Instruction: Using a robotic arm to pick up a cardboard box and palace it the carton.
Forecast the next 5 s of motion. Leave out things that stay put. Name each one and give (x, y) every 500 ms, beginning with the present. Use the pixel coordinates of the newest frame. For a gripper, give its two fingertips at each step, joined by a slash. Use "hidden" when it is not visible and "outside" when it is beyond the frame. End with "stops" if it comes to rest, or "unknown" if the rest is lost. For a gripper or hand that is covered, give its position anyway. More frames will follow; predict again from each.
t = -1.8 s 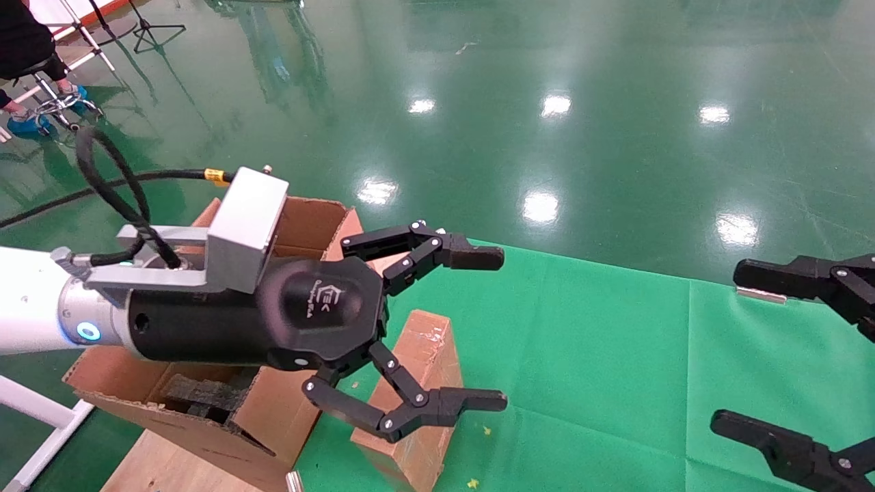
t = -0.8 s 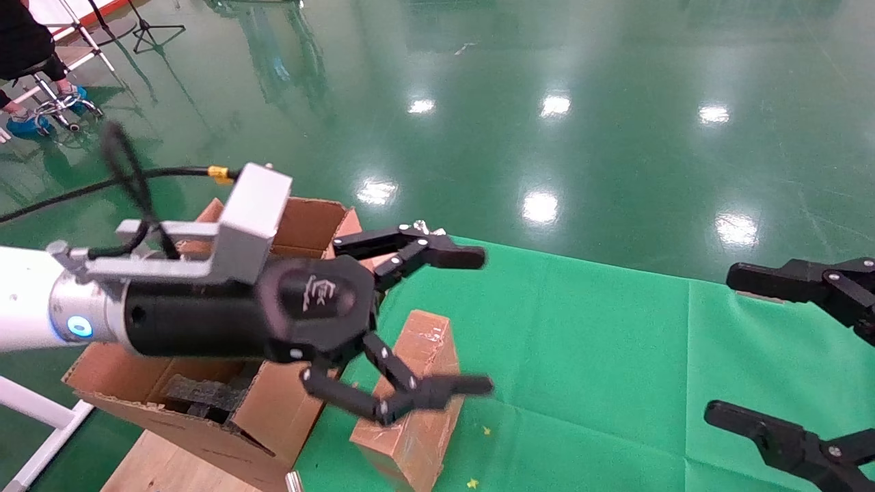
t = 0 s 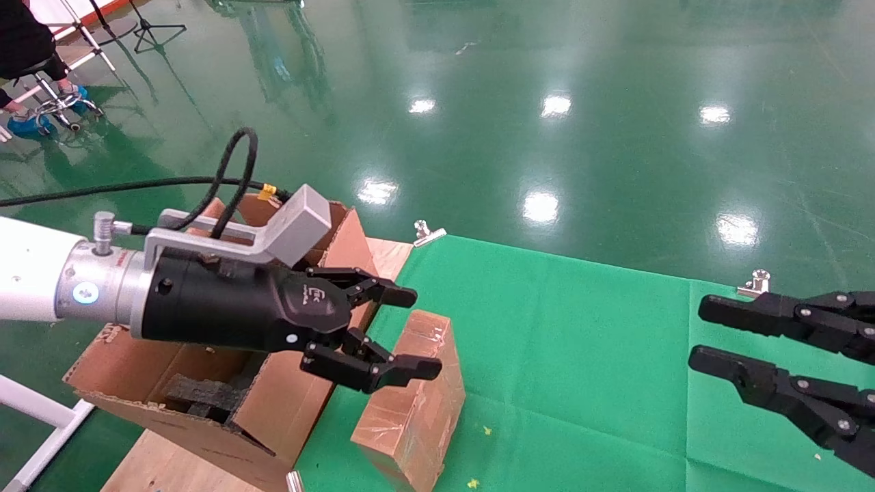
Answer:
small taped cardboard box: (412, 400) (412, 400) (412, 400) (412, 400) (412, 401) (413, 401) (398, 374) (315, 233) (230, 146) (172, 251) (172, 298)
robot's left gripper: (421, 383)/(409, 320) (425, 378)/(401, 332) (440, 404)/(407, 359) (442, 433)/(406, 386) (439, 441)/(404, 393) (439, 435)/(410, 397) (435, 408)/(421, 391) (382, 204)/(375, 200) (229, 167)/(223, 164) (173, 256)/(167, 254) (162, 291)/(157, 289)

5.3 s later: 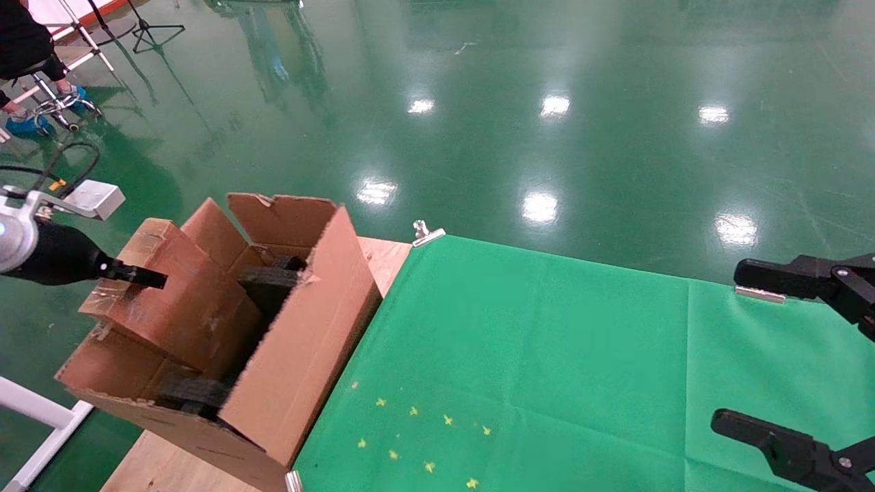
small taped cardboard box: (172, 301) (185, 310) (197, 318) (208, 331) (215, 337) (218, 339) (225, 343) (242, 355) stops
robot's left gripper: (165, 289)/(160, 287) (178, 301)/(173, 299) (194, 319)/(190, 318) (214, 336)/(210, 334) (223, 344)/(219, 343) (221, 341)/(212, 338) (224, 328)/(200, 318) (247, 245)/(209, 240) (261, 148)/(233, 166) (289, 140)/(264, 157) (361, 170)/(338, 165)

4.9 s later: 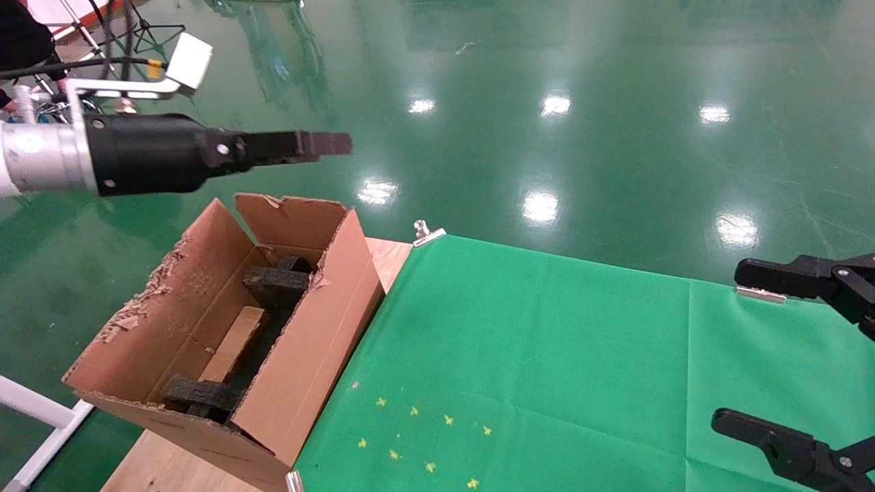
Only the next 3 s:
robot's left gripper: (347, 162)/(323, 162) (412, 214)/(393, 184) (463, 302)/(455, 230) (492, 435)/(500, 306) (494, 449)/(504, 314) (493, 438)/(502, 308) (492, 435)/(501, 306)

